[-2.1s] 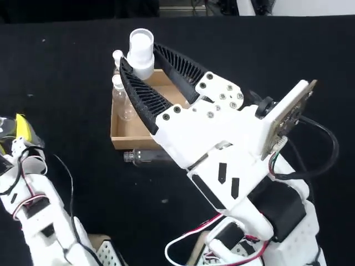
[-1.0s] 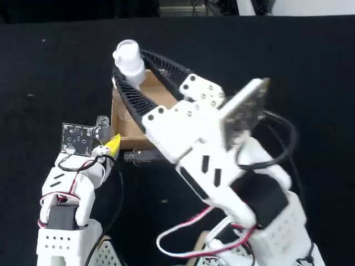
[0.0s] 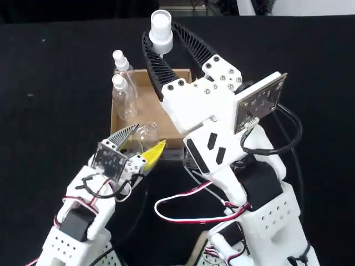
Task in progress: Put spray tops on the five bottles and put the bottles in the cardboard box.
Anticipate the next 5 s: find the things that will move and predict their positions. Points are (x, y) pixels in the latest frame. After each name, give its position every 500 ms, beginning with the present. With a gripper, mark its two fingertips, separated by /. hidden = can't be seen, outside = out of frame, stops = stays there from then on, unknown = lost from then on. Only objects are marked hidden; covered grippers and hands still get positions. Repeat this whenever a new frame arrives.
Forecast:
clear plastic bottle: (144, 142) (151, 135) (152, 133) stops
white spray top with tube: (161, 38) (163, 37) (178, 57) (179, 68) (175, 70) (185, 75) (195, 79) (169, 83) (159, 95) (158, 111) (157, 117)
left gripper: (139, 124)/(166, 140) (145, 115)/(174, 131) (146, 111)/(175, 128) (147, 112)/(176, 129) (146, 110)/(175, 128) (146, 109)/(176, 126) stops
right gripper: (145, 32)/(172, 22) (148, 30)/(177, 24) (161, 53)/(194, 50) (163, 63)/(194, 59) (160, 65)/(189, 60) (169, 69)/(201, 65) (178, 73)/(212, 70) (154, 80)/(185, 73) (147, 95)/(169, 84) (146, 100)/(156, 93) (185, 91)/(191, 87)

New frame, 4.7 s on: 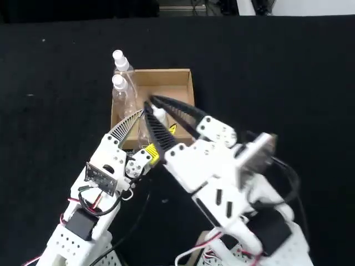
clear plastic bottle: (153, 131) (153, 131) (156, 136) (120, 121) (80, 108) (55, 107) (32, 111) (14, 121) (1, 143) stops
white spray top with tube: (157, 117) (156, 117) (162, 121) (119, 102) (71, 87) (42, 85) (17, 90) (0, 105) hidden hidden hidden
left gripper: (146, 108)/(176, 124) (146, 108)/(176, 124) (150, 114)/(179, 131) (106, 102)/(141, 109) (59, 92)/(96, 89) (31, 94)/(65, 86) (10, 100)/(37, 88) (0, 114)/(13, 99) outside outside outside
right gripper: (146, 102)/(150, 96) (211, 84)/(218, 81) (232, 104)/(238, 102) (235, 112)/(240, 111) stops

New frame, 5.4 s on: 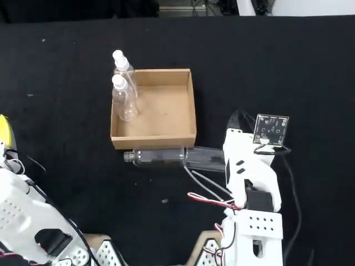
clear plastic bottle: (3, 140) (4, 141) (4, 141) (25, 129) (50, 112) (65, 106) (85, 108) (106, 111) (118, 115) stops
white spray top with tube: hidden hidden hidden (14, 113) (37, 96) (45, 93) (65, 93) (88, 94) (103, 93) (106, 91) (110, 91)
left gripper: (0, 130)/(2, 115) (0, 133)/(3, 118) (0, 135)/(0, 119) (2, 120)/(27, 105) (26, 99)/(59, 89) (36, 96)/(72, 83) (56, 96)/(94, 86) (79, 97)/(118, 91) (96, 97)/(131, 95) (99, 94)/(132, 94) (102, 93)/(134, 94)

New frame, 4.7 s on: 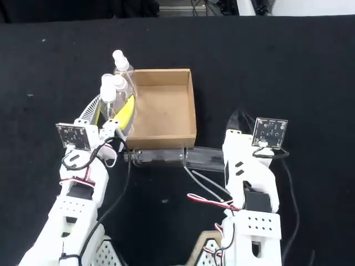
clear plastic bottle: (118, 113) (119, 112) (120, 112) (121, 113) (121, 112) (120, 111) (121, 113) (121, 115) (121, 115) (121, 117) (122, 119)
white spray top with tube: (108, 91) (110, 90) (113, 89) (115, 90) (115, 90) (114, 88) (116, 91) (116, 93) (116, 94) (116, 98) (118, 102)
left gripper: (101, 94)/(133, 95) (103, 93)/(135, 94) (105, 92)/(136, 93) (108, 94)/(137, 95) (108, 93)/(137, 95) (107, 92)/(137, 93) (108, 93)/(137, 96) (108, 95)/(138, 98) (108, 95)/(138, 98) (103, 96)/(138, 100) (98, 96)/(138, 101)

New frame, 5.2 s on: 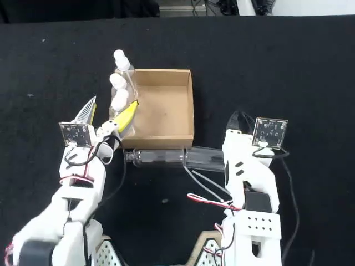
left gripper: (96, 96)/(138, 100) (86, 106)/(125, 109) (53, 132)/(76, 126) (58, 141)/(70, 136) (53, 146)/(58, 144) stops
right gripper: (235, 112)/(240, 111) (235, 112)/(240, 111) (235, 112)/(240, 111) (227, 117)/(233, 115) (179, 182)/(183, 173) (187, 204)/(191, 193) (232, 200)/(236, 189) (234, 213)/(241, 201) (234, 216)/(242, 204) (239, 216)/(246, 205) (233, 215)/(239, 204)

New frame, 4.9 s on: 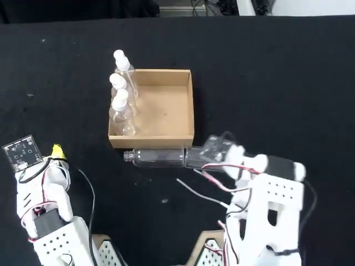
white spray top with tube: (224, 205) hidden hidden hidden hidden (236, 208) hidden (150, 211) (155, 215) stops
right gripper: (238, 216)/(244, 205) (211, 213)/(217, 202) (217, 210)/(222, 200) (222, 208)/(228, 197) (233, 205)/(237, 194) (229, 204)/(233, 194) (181, 200)/(185, 190) (129, 209)/(134, 196) (208, 192)/(212, 180) (239, 197)/(245, 184) (251, 200)/(258, 185)

